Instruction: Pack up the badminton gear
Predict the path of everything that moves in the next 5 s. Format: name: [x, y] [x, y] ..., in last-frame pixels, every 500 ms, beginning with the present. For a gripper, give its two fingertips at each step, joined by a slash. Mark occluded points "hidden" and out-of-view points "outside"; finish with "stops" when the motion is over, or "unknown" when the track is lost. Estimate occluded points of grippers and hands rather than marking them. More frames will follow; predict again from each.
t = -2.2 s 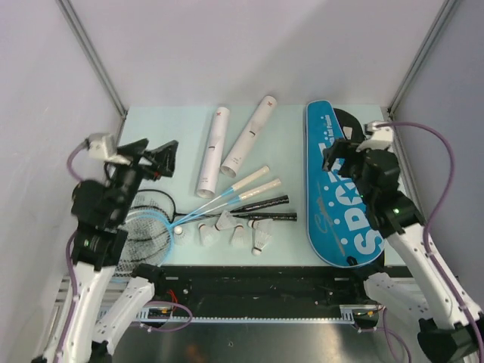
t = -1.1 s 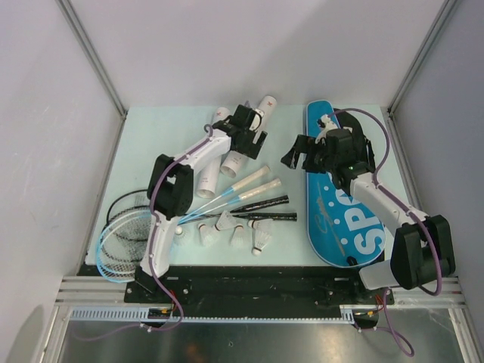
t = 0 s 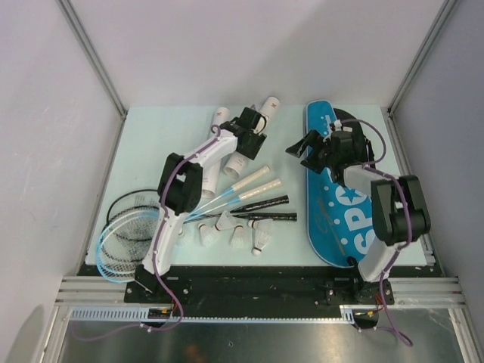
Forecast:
clear round tube lid: [274, 101] [277, 104] [278, 107] [281, 97] [284, 86] [286, 91] [287, 95] [286, 95] [280, 94] [271, 90] [276, 93]
robot's left gripper: [238, 149]/[252, 156] [240, 141]/[255, 148] [242, 150]/[256, 157] [238, 147]/[258, 156] [246, 118]/[267, 127] [254, 132]/[265, 141] [250, 137]/[261, 147] [251, 135]/[261, 146] [248, 126]/[263, 141] [251, 111]/[269, 128] [255, 117]/[269, 129]
robot's right gripper: [287, 150]/[300, 162] [273, 126]/[281, 141] [267, 121]/[272, 134] [267, 116]/[270, 124] [264, 112]/[269, 117] [267, 126]/[272, 131] [281, 112]/[291, 121] [278, 110]/[288, 115] [272, 104]/[280, 105] [259, 103]/[271, 102] [268, 103]/[286, 104]

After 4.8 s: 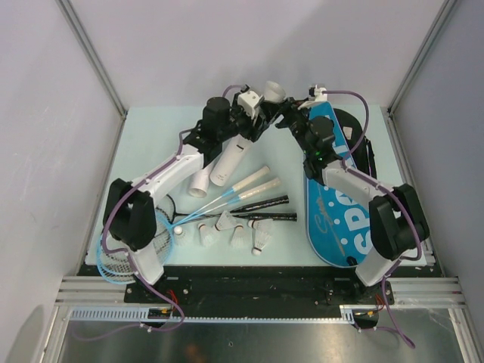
white shuttlecock tube with red logo: [247, 135] [244, 147] [240, 157] [241, 160] [244, 161] [238, 157] [227, 152] [216, 146] [210, 150] [204, 154] [206, 157]
clear round tube lid: [275, 87] [277, 102] [278, 124] [278, 129] [284, 133] [288, 145] [285, 156] [281, 167] stops
robot's left gripper: [255, 113]/[268, 125] [253, 124]/[266, 137] [255, 138]/[265, 154] [255, 142]/[265, 159] [258, 142]/[267, 160] [254, 145]/[264, 163] [231, 121]/[248, 137] [219, 123]/[237, 138] [208, 129]/[227, 145] [204, 132]/[224, 148] [208, 134]/[227, 150]
robot's right gripper: [261, 101]/[274, 100] [294, 103]/[310, 105] [278, 126]/[286, 124] [270, 135]/[274, 134] [279, 136]/[279, 136] [299, 129]/[299, 129] [280, 146]/[280, 146] [272, 163]/[286, 162] [235, 193]/[249, 187] [223, 219]/[231, 216] [223, 217]/[223, 217]

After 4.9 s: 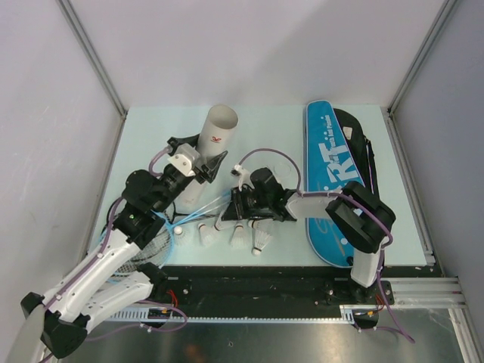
white shuttlecock tube with red logo: [206, 156] [209, 162] [211, 168] [214, 171] [208, 163] [185, 147] [179, 146] [186, 152] [201, 168] [206, 176] [209, 181]
white shuttlecock: [225, 221] [239, 195] [253, 168] [255, 151] [239, 139] [201, 116] [192, 114] [204, 123] [227, 141] hidden hidden
white shuttlecock: [238, 236] [238, 236] [238, 236] [238, 236] [238, 236] [238, 236] hidden [249, 212] [271, 163] [261, 168] [252, 170]
robot's left gripper: [207, 134]/[226, 149] [216, 138]/[233, 155] [224, 150]/[236, 169] [229, 156]/[239, 176] [215, 148]/[229, 166] [175, 133]/[198, 143] [170, 133]/[193, 142] [176, 135]/[198, 145] [211, 151]/[226, 170] [218, 162]/[229, 181] [220, 165]/[230, 185]
robot's right gripper: [222, 218]/[223, 218] [271, 156]/[271, 156] [283, 145]/[283, 145] [252, 156]/[255, 154] [271, 169]/[285, 156] [236, 248]/[246, 230] [241, 247]/[247, 232] [242, 228]/[242, 228] [279, 167]/[279, 167] [280, 162]/[280, 162] [262, 169]/[262, 169]

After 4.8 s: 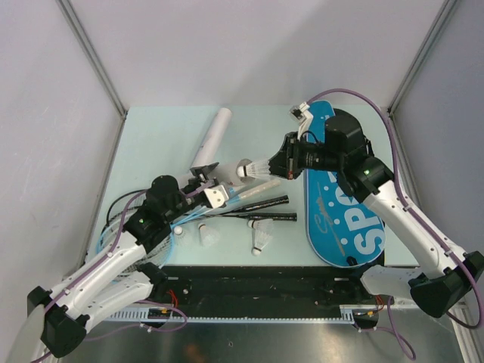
white shuttlecock tube with red logo: [209, 181] [209, 181] [209, 181] [209, 181] [207, 170] [205, 165] [204, 165] [205, 165] [208, 168] [211, 173] [212, 176]
white shuttlecock: [253, 170] [249, 171] [245, 171] [241, 171] [236, 157] [233, 149] [232, 148] [232, 149] [237, 154] [242, 160] hidden
white shuttlecock: [262, 225] [262, 225] [262, 225] [262, 225] [262, 225] [262, 225] [262, 225] [259, 223] [270, 174] [263, 161] [250, 164]
robot's left gripper: [220, 165]/[229, 185] [220, 165]/[230, 185] [221, 166]/[230, 186] [221, 165]/[231, 184] [212, 156]/[225, 174] [205, 151]/[220, 167] [205, 151]/[220, 167] [206, 151]/[221, 168] [211, 152]/[225, 170] [219, 158]/[230, 177] [221, 161]/[232, 180]
robot's right gripper: [260, 169]/[260, 169] [262, 171]/[262, 171] [248, 169]/[264, 161] [235, 171]/[254, 161] [279, 176]/[299, 161] [273, 226]/[282, 223] [265, 219]/[272, 222] [260, 219]/[260, 219] [275, 168]/[275, 168] [265, 167]/[265, 167] [243, 169]/[253, 160]

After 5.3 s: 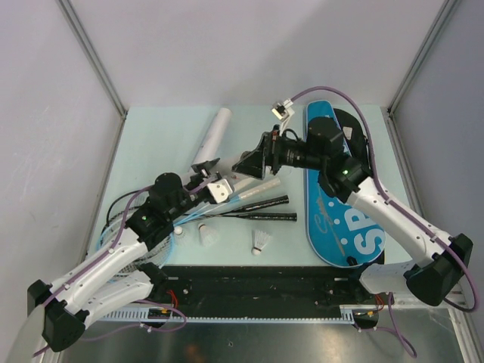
white shuttlecock tube with red logo: [212, 176] [214, 171] [213, 169] [214, 173] [213, 174] [210, 169] [208, 165] [208, 165] [211, 162] [227, 151] [241, 155]
clear round tube lid: [282, 169] [282, 169] [282, 169] [282, 169] [282, 169] [282, 169] [282, 169] [281, 169] [280, 167] [287, 152] [296, 128]
white shuttlecock: [244, 164] [244, 158] [243, 155] [245, 160] [241, 160] [238, 155] [235, 151] [235, 150] [238, 144] [256, 120] [274, 128]
robot's left gripper: [221, 161]/[232, 180] [216, 159]/[229, 177] [214, 156]/[227, 173] [220, 160]/[231, 179] [217, 163]/[228, 181] [216, 161]/[228, 179] [206, 152]/[221, 168] [207, 151]/[222, 168] [207, 152]/[222, 168] [237, 123]/[253, 140] [253, 131]/[266, 149]
robot's right gripper: [232, 168]/[243, 159] [252, 153]/[263, 149] [267, 147]/[281, 144] [256, 160]/[266, 154] [228, 168]/[243, 160] [279, 137]/[298, 133] [278, 165]/[288, 166] [273, 170]/[277, 169] [276, 168]/[277, 168] [291, 149]/[291, 149] [300, 121]/[300, 121]

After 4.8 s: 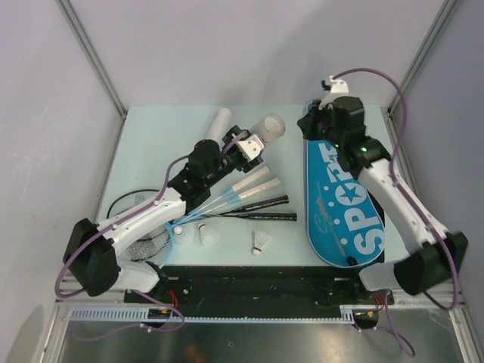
white shuttlecock tube with red logo: [240, 154] [243, 157] [243, 159] [244, 160] [243, 160] [242, 161] [241, 163] [238, 163] [238, 169] [238, 165] [225, 111]
clear round tube lid: [300, 126] [289, 130] [281, 136] [280, 138] [279, 139] [279, 140] [280, 140] [276, 140] [276, 147] [278, 140] [256, 67]
white shuttlecock: [273, 126] [276, 132] [276, 138] [277, 140] [276, 140] [276, 141] [277, 141] [273, 142] [273, 149] [275, 142] hidden
robot's left gripper: [249, 132]/[263, 149] [254, 136]/[266, 154] [257, 141]/[268, 160] [257, 141]/[268, 160] [257, 142]/[268, 161] [256, 144]/[268, 162] [256, 148]/[267, 166] [254, 147]/[265, 165] [250, 154]/[261, 172] [253, 144]/[266, 163] [238, 104]/[257, 120]
robot's right gripper: [300, 122]/[300, 122] [290, 127]/[290, 127] [272, 137]/[272, 137] [274, 140]/[274, 140] [273, 140]/[273, 140] [271, 140]/[271, 140] [275, 139]/[275, 139] [270, 140]/[270, 140] [276, 138]/[276, 143] [291, 130]/[294, 132] [306, 136]/[315, 136]

